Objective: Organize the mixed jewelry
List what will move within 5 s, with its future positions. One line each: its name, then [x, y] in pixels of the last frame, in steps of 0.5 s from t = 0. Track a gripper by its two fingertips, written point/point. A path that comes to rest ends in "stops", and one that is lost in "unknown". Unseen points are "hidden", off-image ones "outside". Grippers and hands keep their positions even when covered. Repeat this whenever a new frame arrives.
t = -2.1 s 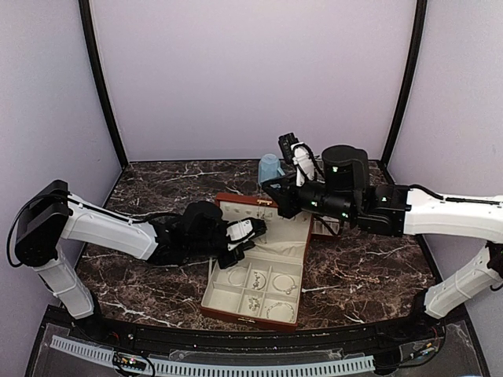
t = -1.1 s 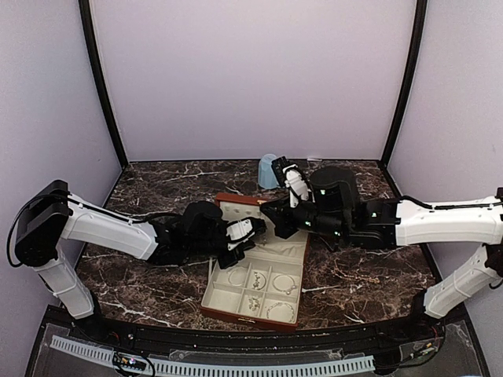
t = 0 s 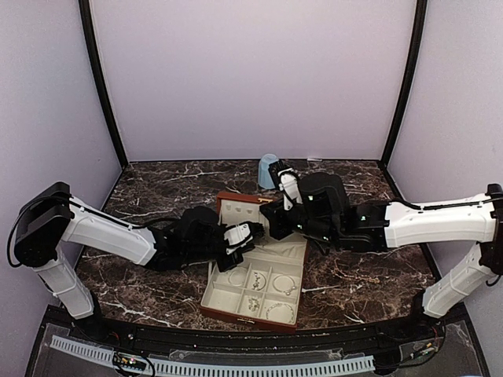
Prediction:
robot's left gripper: [254, 248]/[254, 248] [254, 248]/[254, 249] [253, 248]/[254, 249] [254, 249]/[254, 249] [254, 250]/[254, 251] [255, 245]/[257, 249] [249, 235]/[253, 244] [208, 193]/[223, 208] [210, 200]/[224, 210] [216, 202]/[226, 207] [214, 201]/[224, 205]

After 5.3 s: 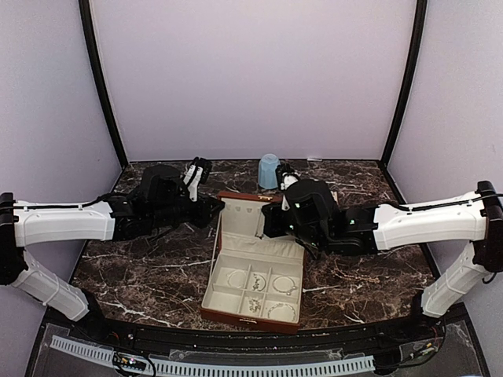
thin chain necklace with pendant: [259, 225] [257, 226] [254, 227] [254, 227] [255, 231] [255, 235] [256, 234] [257, 234] [257, 231] [256, 224] [256, 224]
robot's right gripper: [264, 209]/[264, 209] [259, 205]/[259, 205] [252, 206]/[252, 206] [255, 208]/[256, 208] [257, 210]/[258, 210] [256, 210]/[257, 210] [256, 210]/[257, 210] [256, 210]/[257, 210] [254, 207]/[255, 207] [255, 195]/[255, 195] [253, 205]/[254, 205]

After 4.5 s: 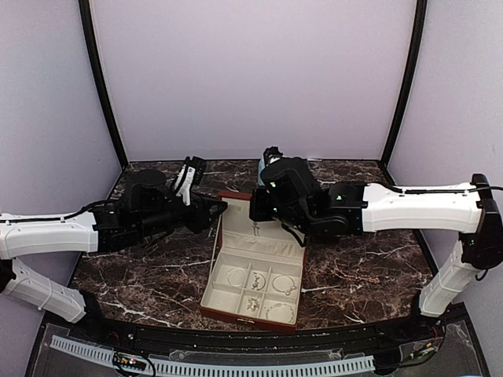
robot's left gripper: [216, 200]/[226, 205] [221, 193]/[230, 205] [244, 212]/[248, 220] [251, 210]/[254, 214] [255, 210]/[255, 210] [254, 206]/[254, 206] [254, 206]/[254, 206] [254, 206]/[254, 206] [254, 206]/[254, 207] [251, 204]/[252, 204] [248, 205]/[248, 205]
robot's right gripper: [255, 195]/[255, 195] [253, 205]/[254, 205] [256, 202]/[256, 202] [254, 202]/[254, 202] [253, 204]/[254, 204] [260, 222]/[264, 221] [259, 226]/[265, 224] [256, 232]/[262, 231] [254, 232]/[257, 231] [258, 223]/[259, 223] [270, 219]/[271, 218]

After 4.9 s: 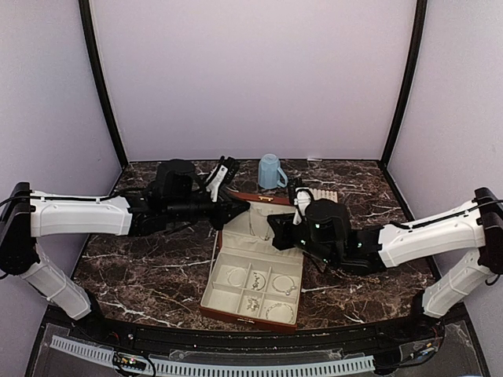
robot's right gripper: [269, 218]/[269, 218] [276, 213]/[277, 213] [275, 220]/[275, 220] [275, 219]/[275, 219] [277, 215]/[277, 215] [277, 215]/[277, 215] [276, 217]/[277, 216] [277, 216]/[278, 216] [278, 213]/[279, 213] [275, 218]/[275, 218] [275, 213]/[275, 213]

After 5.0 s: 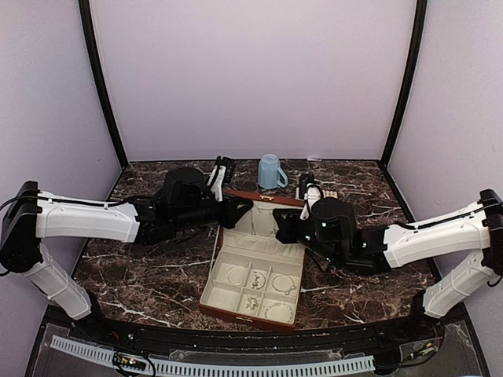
robot's left gripper: [251, 204]/[251, 204] [251, 205]/[252, 205] [252, 205]/[252, 205] [253, 206]/[253, 206] [257, 215]/[257, 215] [257, 220]/[257, 220] [248, 226]/[257, 229] [240, 229]/[252, 244] [244, 228]/[254, 247] [244, 228]/[253, 245] [244, 234]/[249, 244]

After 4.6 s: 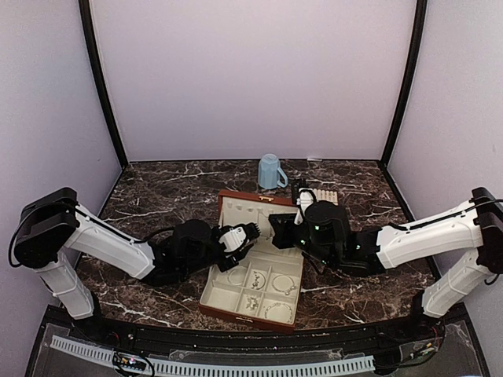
brown jewelry box with cream lining: [255, 259] [256, 259] [256, 259] [256, 259] [256, 259] [256, 258] [256, 258] [256, 258] [256, 256] [253, 252] [242, 237]
thin chain necklace with pendant: [263, 228] [261, 227] [260, 227] [258, 227] [257, 229] [255, 229] [255, 229] [255, 229] [254, 228] [248, 223] [233, 209]
robot's left gripper: [244, 230]/[251, 244] [244, 236]/[248, 244] [246, 245]/[246, 245] [244, 246]/[244, 247] [243, 245]/[244, 248] [240, 235]/[246, 247] [205, 202]/[224, 217] [157, 185]/[178, 187] [145, 182]/[165, 182] [135, 183]/[157, 182] [131, 183]/[153, 182]
robot's right gripper: [270, 217]/[271, 217] [270, 217]/[270, 217] [268, 213]/[269, 213] [265, 218]/[266, 218] [263, 221]/[266, 221] [263, 219]/[270, 218] [282, 222]/[297, 223] [294, 271]/[312, 273] [295, 272]/[302, 273] [296, 263]/[299, 264] [281, 241]/[284, 241]

